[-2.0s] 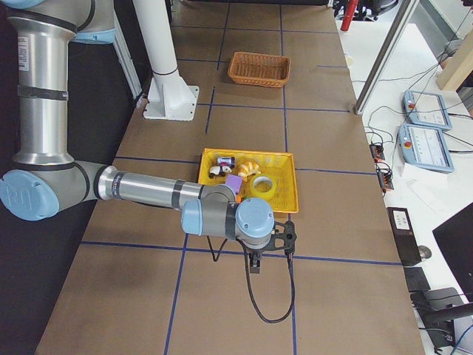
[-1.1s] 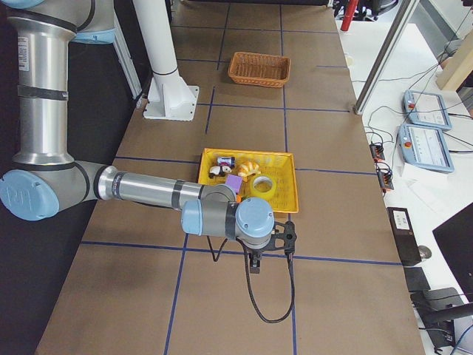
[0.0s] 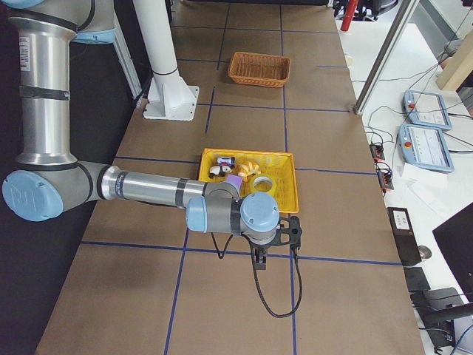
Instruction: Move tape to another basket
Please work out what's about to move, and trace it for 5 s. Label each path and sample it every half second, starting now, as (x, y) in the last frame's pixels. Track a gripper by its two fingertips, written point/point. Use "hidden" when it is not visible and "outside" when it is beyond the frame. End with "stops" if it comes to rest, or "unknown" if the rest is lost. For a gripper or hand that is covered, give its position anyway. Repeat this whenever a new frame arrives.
yellow tape roll: (262, 187) (262, 187) (262, 187) (262, 187) (262, 187) (262, 187) (262, 187) (262, 187) (263, 185) (266, 164) (270, 143)
robot's right gripper: (265, 230)/(266, 258) (283, 207)/(285, 234) (281, 182)/(282, 205) (275, 172)/(276, 192) (268, 178)/(269, 197) (266, 183)/(266, 202) (263, 186)/(263, 205) (263, 191)/(263, 204) (263, 195)/(263, 199) (272, 178)/(272, 182) (277, 152)/(277, 156)

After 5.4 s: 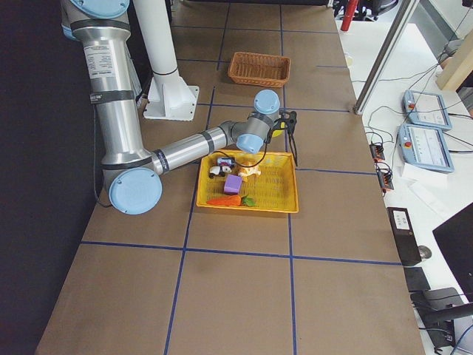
yellow tape roll: (273, 128) (262, 91) (256, 74) (252, 60) (238, 50) (232, 46) (228, 45) (225, 44) stops
robot's left gripper: outside (270, 11)/(270, 12) (269, 25)/(273, 22) (258, 37)/(263, 29) (248, 34)/(256, 21) (237, 33)/(247, 17) (230, 37)/(240, 21) (227, 39)/(237, 23) (226, 39)/(236, 23) stops
robot's right gripper: (270, 132)/(270, 136) (259, 103)/(258, 107) (254, 84)/(253, 88) (250, 69)/(250, 73) (236, 57)/(235, 61) (229, 53)/(228, 57) (226, 52)/(226, 56) (223, 51)/(223, 55) stops

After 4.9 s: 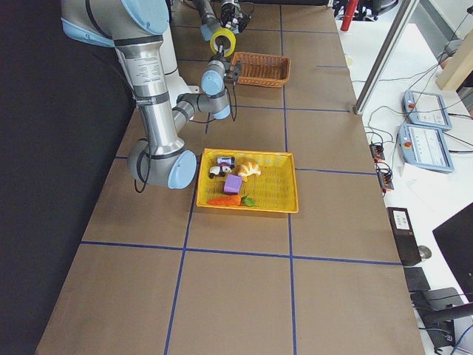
yellow tape roll: (222, 43) (223, 42) (223, 41) (223, 41) (235, 40) (249, 39) (261, 38) (265, 43) (266, 49) (262, 57) (259, 64)
robot's left gripper: (225, 40)/(235, 25) (227, 39)/(233, 29) (229, 36)/(231, 33) (229, 36)/(231, 32) (238, 30)/(240, 26) (257, 30)/(259, 27) (266, 38)/(268, 36) (268, 45)/(270, 44) (269, 54)/(269, 55) (263, 67)/(263, 69) (260, 70)/(259, 72)
robot's right gripper: (222, 50)/(222, 54) (223, 50)/(222, 54) (225, 47)/(223, 56) (226, 43)/(222, 61) (226, 43)/(223, 61) (234, 48)/(231, 67) (258, 63)/(255, 84) (270, 92)/(268, 113) (274, 130)/(275, 150) (277, 158)/(280, 177) (272, 173)/(276, 194)

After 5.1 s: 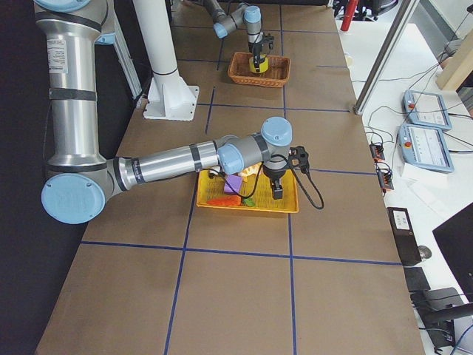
robot's left gripper: (259, 70)/(259, 72) (262, 63)/(260, 71) (264, 41)/(261, 50) (270, 16)/(267, 23) (270, 1)/(267, 7) outside outside outside stops
robot's right gripper: (271, 175)/(276, 197) (270, 181)/(275, 203) (267, 194)/(275, 217) (257, 221)/(263, 247) (254, 226)/(256, 253) (264, 222)/(264, 249) (263, 226)/(264, 254) stops

